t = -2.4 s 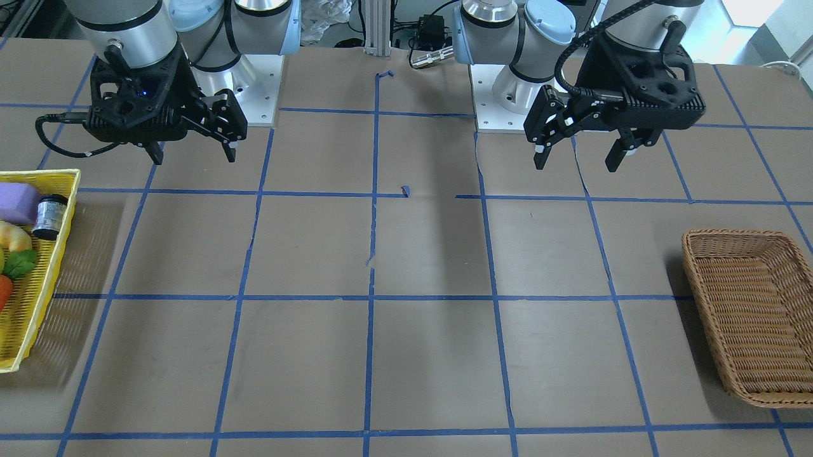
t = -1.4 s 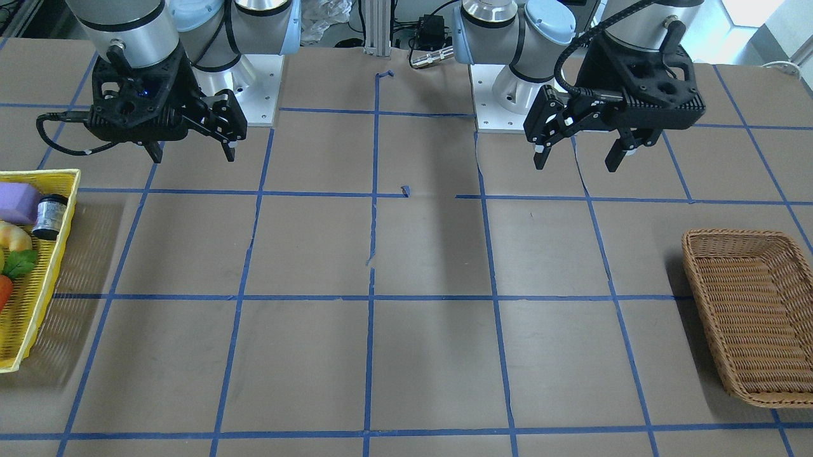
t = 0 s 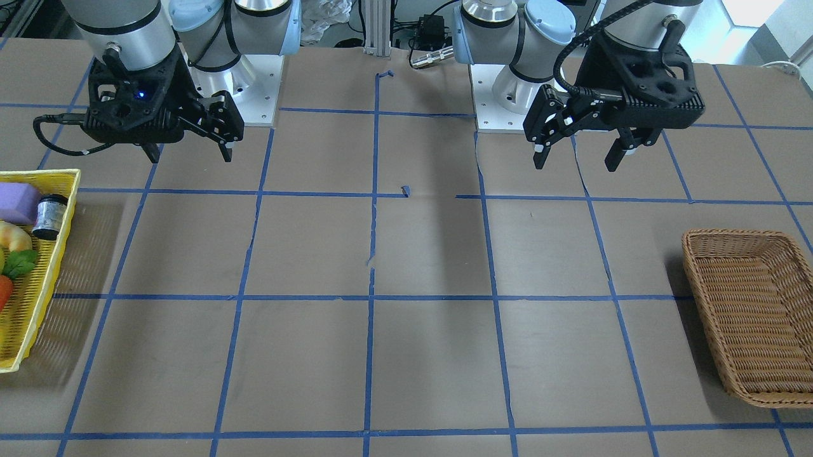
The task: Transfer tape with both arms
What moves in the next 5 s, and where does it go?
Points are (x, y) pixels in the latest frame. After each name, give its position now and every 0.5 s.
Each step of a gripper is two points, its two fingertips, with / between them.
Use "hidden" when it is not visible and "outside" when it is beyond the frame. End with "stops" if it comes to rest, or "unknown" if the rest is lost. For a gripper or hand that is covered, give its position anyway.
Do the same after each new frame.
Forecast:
robot's right gripper: (227, 157)/(162, 158) (223, 160)/(157, 160) (210, 161)/(144, 160) (208, 160)/(142, 159) (115, 209)/(45, 199) (10, 226)/outside outside outside (16, 243)/outside outside outside

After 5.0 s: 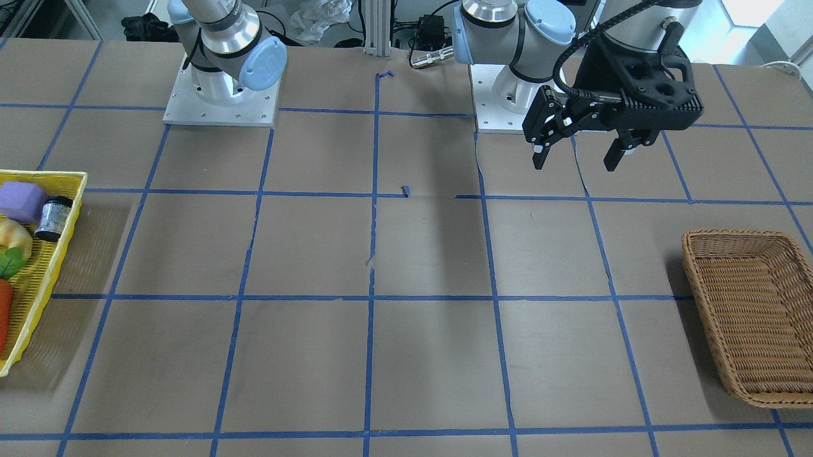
yellow tape roll: hidden (77, 284) (214, 296) (339, 306) (358, 302) (372, 298) (374, 297) stops
robot's left gripper: (604, 167)/(539, 165) (604, 167)/(539, 165) (605, 167)/(540, 165) (606, 166)/(540, 165) (606, 166)/(541, 165) (606, 168)/(541, 166) (599, 186)/(536, 185) (559, 240)/(500, 241) (450, 281)/(399, 281) (420, 291)/(376, 290) (409, 291)/(383, 291)
robot's right gripper: outside (86, 274)/(72, 272) (284, 308)/(273, 304) (372, 312)/(362, 307) (390, 311)/(381, 306) (400, 306)/(389, 301) (389, 305)/(352, 292) (282, 265)/(224, 255) (210, 206)/(150, 192) (222, 189)/(161, 180) (220, 187)/(155, 183)

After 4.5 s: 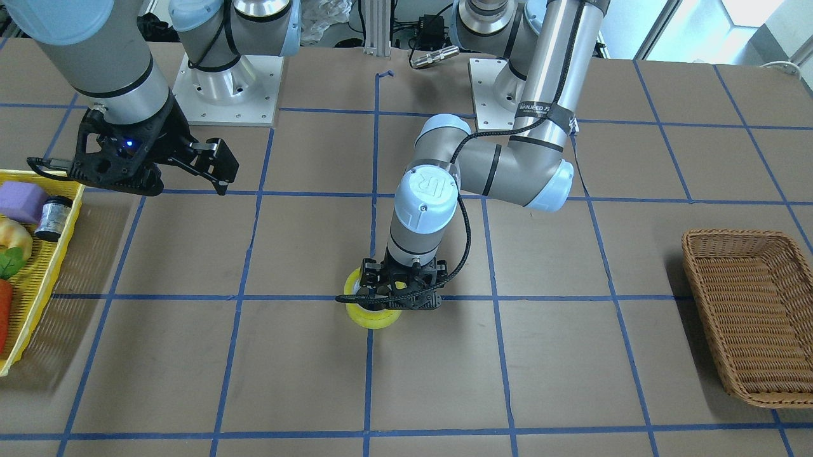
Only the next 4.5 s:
yellow tape roll: (375, 296) (377, 292) (399, 293) (519, 303) (618, 308) (698, 310) (764, 314) (751, 321) stops
robot's left gripper: (421, 290)/(376, 290) (411, 291)/(381, 291) (427, 291)/(417, 292) (545, 299)/(532, 300) (696, 304)/(683, 303) (791, 311)/(779, 310) (792, 321)/(781, 319) (796, 325)/(764, 320) (739, 292)/(685, 290) (588, 207)/(529, 211)
robot's right gripper: (221, 189)/(161, 180) (220, 187)/(156, 182) (221, 180)/(155, 179) (219, 169)/(153, 169) (218, 159)/(152, 159) (211, 159)/(143, 160) (215, 161)/(149, 162) stops

